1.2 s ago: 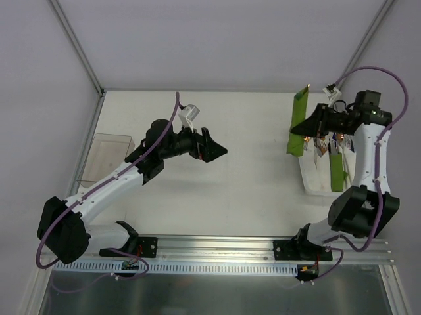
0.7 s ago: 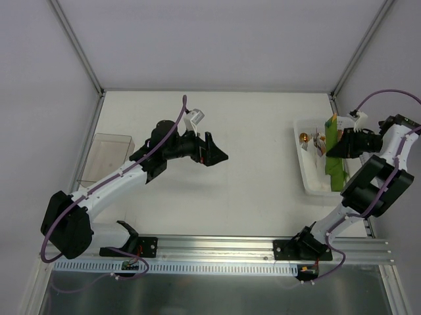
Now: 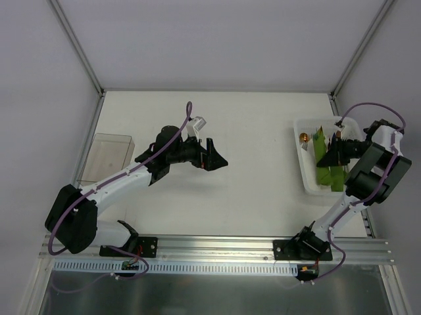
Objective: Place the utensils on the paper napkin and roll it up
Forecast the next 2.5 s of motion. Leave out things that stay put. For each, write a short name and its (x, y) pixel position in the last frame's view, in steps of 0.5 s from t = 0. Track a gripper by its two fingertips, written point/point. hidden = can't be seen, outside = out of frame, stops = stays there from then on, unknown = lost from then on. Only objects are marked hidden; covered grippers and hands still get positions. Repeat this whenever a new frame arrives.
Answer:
green napkin roll with utensils: (322, 157) (314, 163) (311, 165) (311, 168) stops
robot's left gripper: (214, 156)/(227, 162) (214, 158)/(227, 164) (214, 159)/(228, 164) (214, 160)/(227, 165) (213, 161)/(227, 166) (206, 160)/(222, 164)
robot's right gripper: (318, 165)/(319, 165) (310, 170)/(310, 171) (307, 172)/(308, 173) (305, 174)/(309, 178) (309, 174)/(317, 179) (315, 162)/(332, 165)

